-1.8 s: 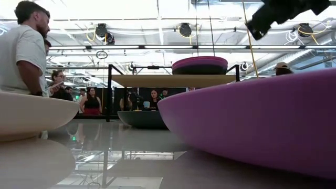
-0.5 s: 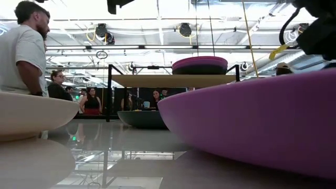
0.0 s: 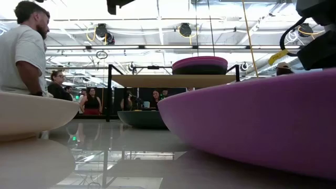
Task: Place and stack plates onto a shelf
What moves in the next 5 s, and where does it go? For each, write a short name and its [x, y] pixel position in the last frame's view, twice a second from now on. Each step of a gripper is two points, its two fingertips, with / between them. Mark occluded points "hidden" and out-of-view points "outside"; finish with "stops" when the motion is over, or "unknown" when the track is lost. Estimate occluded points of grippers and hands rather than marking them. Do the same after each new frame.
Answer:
peach plate: hidden [297, 8] [215, 6] [153, 35] [147, 57] [146, 62] [146, 67] stops
dark green plate: [149, 119] [149, 119] [149, 119] [149, 119] [149, 119] [149, 119] [149, 119] [149, 119] [149, 119] [150, 119] [154, 104]
robot's left gripper: outside outside outside outside outside outside [133, 34]/[135, 27] [163, 73]/[155, 77] [157, 110]/[146, 119] [150, 120]/[148, 122] [162, 101]/[162, 101]
robot's right gripper: outside [308, 64]/[307, 64] outside [168, 40]/[168, 40] [166, 61]/[166, 61] [165, 56]/[167, 58] outside outside outside/[252, 4] outside outside

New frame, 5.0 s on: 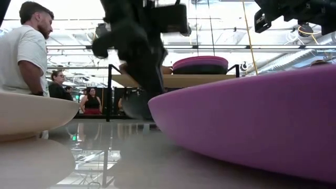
dark green plate: [154, 104] [155, 19] [145, 48] [146, 60] [146, 62] [146, 65] stops
purple plate: [262, 121] [262, 121] [262, 121] [262, 121] [262, 121] [262, 121] [262, 121] [262, 121] [262, 121] [262, 121] [271, 118]
robot's left gripper: [162, 101]/[162, 101] [152, 18]/[152, 18] [147, 46]/[147, 46] [149, 50]/[150, 50] [148, 19]/[150, 17] outside outside [140, 3]/outside [140, 8]/outside [142, 13]/[144, 5] [142, 11]/[144, 3]
robot's right gripper: outside outside outside outside outside/[258, 4] [266, 6]/[258, 12] [262, 25]/[254, 30] [258, 37]/[250, 42] [267, 60]/[257, 65] [276, 71]/[254, 80] [269, 88]/[243, 97]

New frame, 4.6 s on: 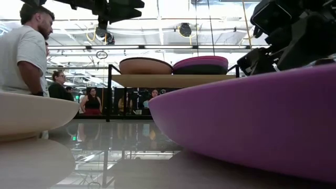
purple plate: [262, 121] [273, 117] [284, 113] [273, 101] [213, 49] [166, 19] [154, 51] [151, 57] [149, 61] [147, 64] [147, 64]
robot's left gripper: [142, 13]/[144, 5] [142, 11]/[144, 2] [142, 11]/[144, 2] [142, 10]/[144, 1] [142, 3]/outside outside outside outside [141, 1]/outside [137, 30]/[135, 21] [93, 98]/[80, 92]
robot's right gripper: [276, 70]/[253, 80] [266, 98]/[240, 105] [266, 116]/[248, 118] [243, 106]/[242, 106] [199, 35]/[199, 35] [181, 21]/[181, 21] [170, 54]/[170, 54] [168, 54]/[169, 55] [179, 18]/[178, 23] [232, 9]/[227, 15] [257, 16]/[248, 23]

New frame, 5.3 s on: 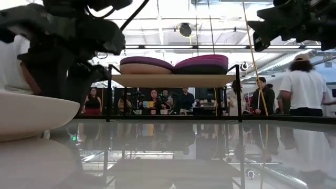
beige plate: [21, 114] [53, 91] [139, 13] [168, 5] [168, 25] [153, 49] [147, 60] stops
robot's left gripper: [77, 115]/[59, 111] [67, 120]/[66, 120] [147, 26]/[147, 26] [154, 10]/[154, 10] [151, 36]/[151, 36] [127, 57]/[128, 57] [127, 62]/[131, 59] [125, 27]/[128, 23] outside [108, 13]/[108, 9] [102, 37]/[101, 33]
robot's right gripper: [257, 16]/[249, 23] [257, 16]/[249, 24] [256, 20]/[248, 27] [253, 23]/[246, 29] [251, 20]/[245, 26] [251, 19]/[245, 24] [252, 19]/[245, 25] [255, 24]/[248, 30] [270, 8]/[262, 14] [278, 2]/[269, 8] [273, 22]/[266, 28]

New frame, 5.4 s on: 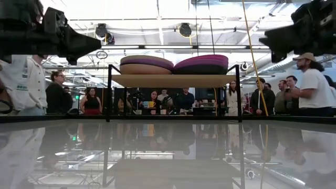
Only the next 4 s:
robot's left gripper: [102, 45]/[101, 42] [101, 49]/[100, 47] [99, 49]/[99, 49] stops
robot's right gripper: [267, 40]/[261, 45] [262, 45]/[261, 46] stops

